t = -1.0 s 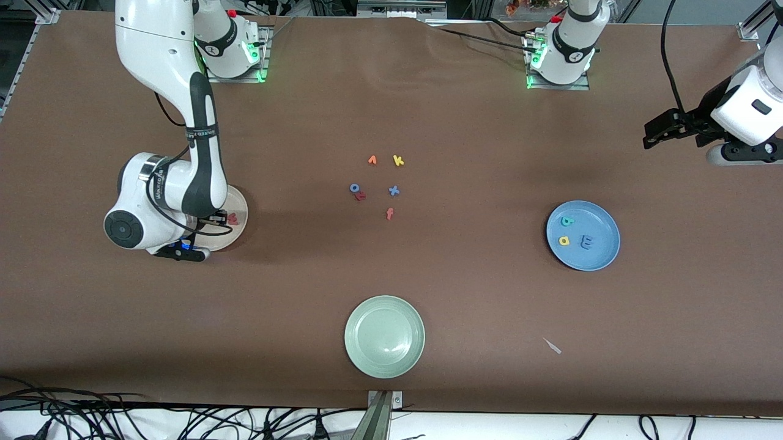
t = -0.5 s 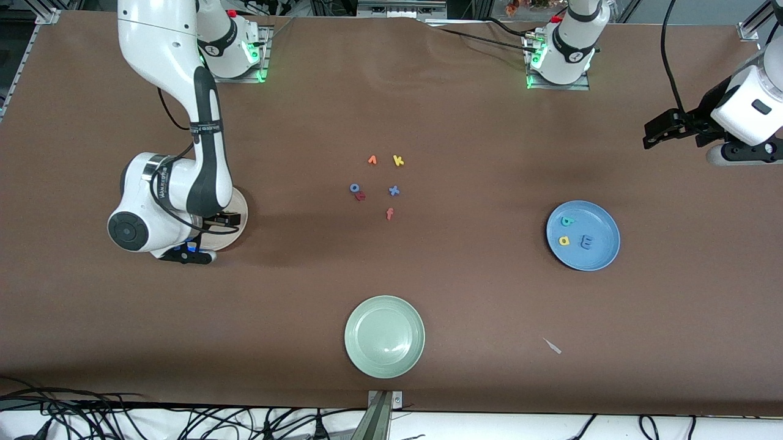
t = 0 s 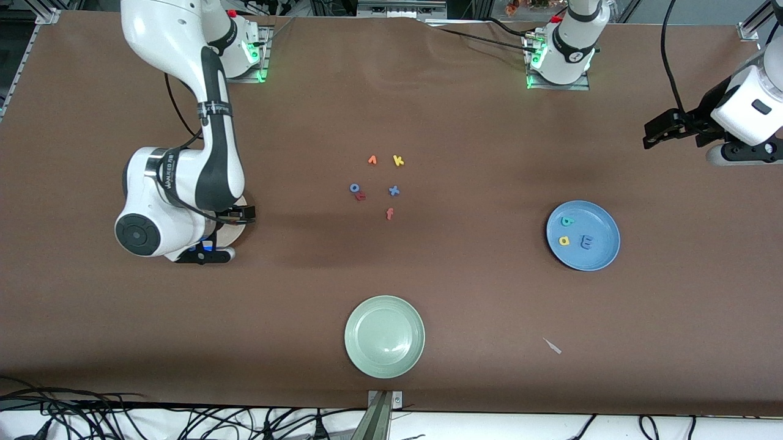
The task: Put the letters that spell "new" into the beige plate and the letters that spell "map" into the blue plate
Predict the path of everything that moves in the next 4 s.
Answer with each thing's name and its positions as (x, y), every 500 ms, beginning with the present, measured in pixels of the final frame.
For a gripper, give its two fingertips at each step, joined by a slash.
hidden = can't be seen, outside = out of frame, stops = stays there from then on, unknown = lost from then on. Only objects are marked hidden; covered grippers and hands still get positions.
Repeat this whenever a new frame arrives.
robot's right gripper: (214, 209)/(249, 209) (229, 206)/(265, 204) (205, 198)/(243, 190) (151, 181)/(195, 172) (105, 158)/(153, 152) (87, 148)/(137, 143) stops

